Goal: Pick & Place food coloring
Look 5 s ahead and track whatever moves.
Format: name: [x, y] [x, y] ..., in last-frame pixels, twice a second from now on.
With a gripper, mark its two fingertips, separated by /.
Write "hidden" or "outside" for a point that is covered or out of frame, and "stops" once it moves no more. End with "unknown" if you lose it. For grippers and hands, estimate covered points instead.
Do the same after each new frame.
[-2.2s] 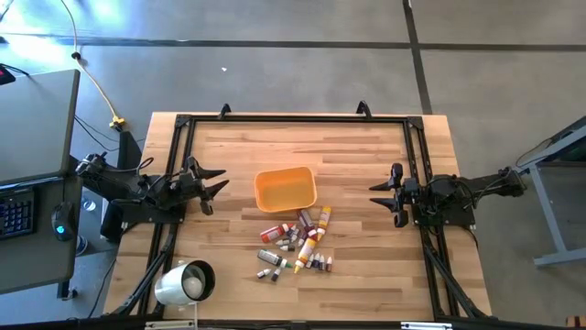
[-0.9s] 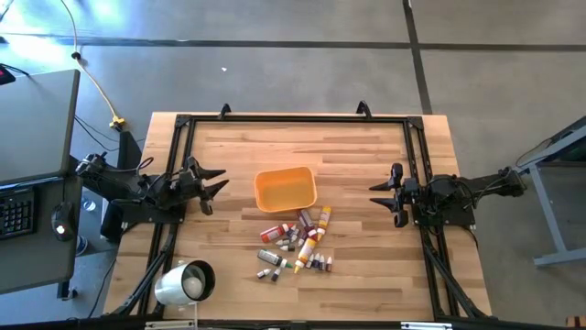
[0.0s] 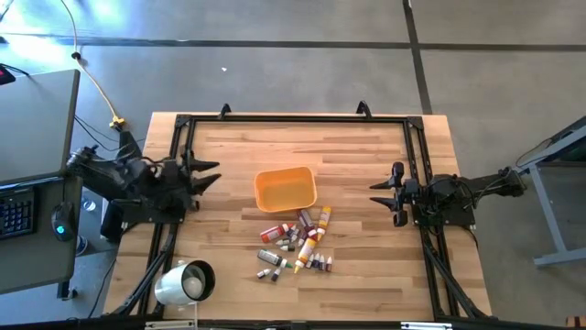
robot's left gripper: [223, 165]/[224, 175] [256, 191]/[258, 200] [272, 203]/[275, 212] [275, 225]/[278, 233] [274, 227]/[277, 235] [276, 228]/[279, 236] [277, 228]/[280, 238] [279, 222]/[282, 233] [280, 223]/[283, 232] [291, 211]/[292, 221] [284, 171]/[286, 182]
robot's right gripper: [370, 198]/[370, 188] [374, 190]/[374, 180] [363, 192]/[363, 181] [355, 196]/[356, 186] stops

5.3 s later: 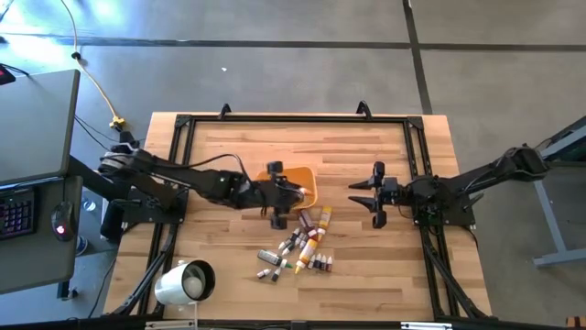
red food coloring bottle: [295, 193] [305, 192] [307, 192] [304, 189] [298, 182] [299, 178] stops
robot's left gripper: [302, 186]/[303, 197] [314, 188]/[314, 198] [314, 187]/[315, 198] [304, 180]/[306, 189] [301, 176]/[304, 185] [300, 175]/[303, 182] [298, 169]/[303, 179] [302, 159]/[307, 170] [299, 145]/[304, 158] [267, 144]/[273, 159] [250, 163]/[256, 178]
robot's right gripper: [347, 197]/[348, 188] [316, 193]/[318, 183] [308, 195]/[310, 185] [313, 189]/[315, 178] [327, 183]/[330, 173] [327, 188]/[329, 177] [326, 197]/[327, 186] [327, 199]/[327, 189] [323, 228]/[320, 219] [320, 243]/[316, 235] [324, 237]/[318, 229]

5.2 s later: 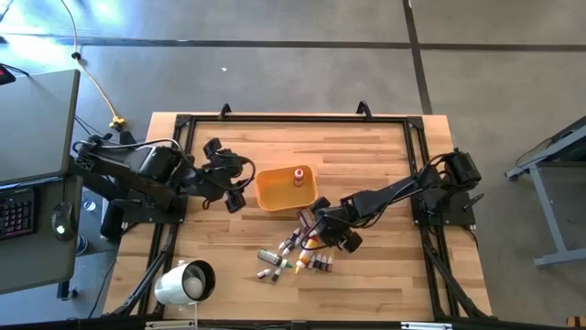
small yellow food coloring bottle: hidden [327, 214] [326, 206] [327, 199] [328, 197] hidden hidden [296, 205] [294, 197] [298, 184] [308, 178]
robot's right gripper: [329, 236]/[321, 228] [329, 232]/[321, 226] [324, 224]/[315, 219] [331, 217]/[322, 212] [331, 211]/[322, 207] [329, 213]/[324, 209] [326, 219]/[321, 214] [298, 215]/[294, 208] [283, 201]/[280, 194] [297, 187]/[294, 180] [306, 184]/[305, 176]

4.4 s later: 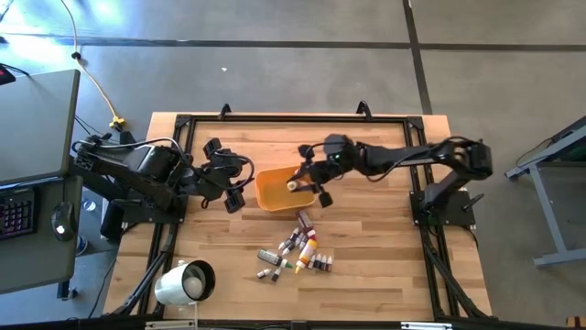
small yellow food coloring bottle: [296, 185] [309, 177] [304, 180] [301, 184] stops
robot's left gripper: [249, 162]/[255, 177] [252, 162]/[259, 177] [254, 162]/[260, 177] [254, 164]/[260, 179] [254, 164]/[259, 179] [254, 164]/[259, 179] [254, 164]/[259, 179] [252, 164]/[257, 180] [263, 183]/[267, 198] [283, 249]/[278, 264] [288, 265]/[284, 279]
robot's right gripper: [292, 190]/[289, 183] [306, 181]/[306, 173] [299, 186]/[298, 178] [297, 188]/[297, 180] [297, 188]/[297, 181] [297, 188]/[297, 178] [297, 186]/[297, 176] [310, 219]/[305, 208] [310, 240]/[306, 229] [315, 220]/[313, 208] [317, 218]/[316, 206]

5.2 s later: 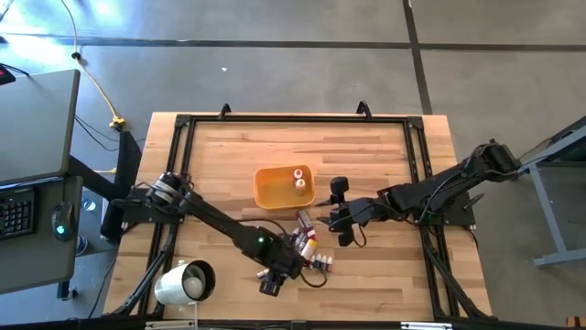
robot's left gripper: [289, 265]/[285, 279] [287, 255]/[283, 269] [281, 253]/[278, 266] [280, 252]/[277, 266] [283, 255]/[280, 268] [280, 251]/[277, 264] [279, 251]/[276, 265] [279, 252]/[276, 265] [279, 255]/[277, 262] [289, 245]/[287, 252] [293, 200]/[292, 207]
robot's right gripper: [317, 217]/[316, 206] [317, 217]/[316, 206] [317, 218]/[315, 207] [317, 218]/[315, 207] [317, 218]/[315, 207] [317, 218]/[315, 207] [317, 218]/[315, 207] [317, 218]/[315, 207] [317, 218]/[315, 207] [318, 218]/[316, 207] [336, 212]/[336, 200]

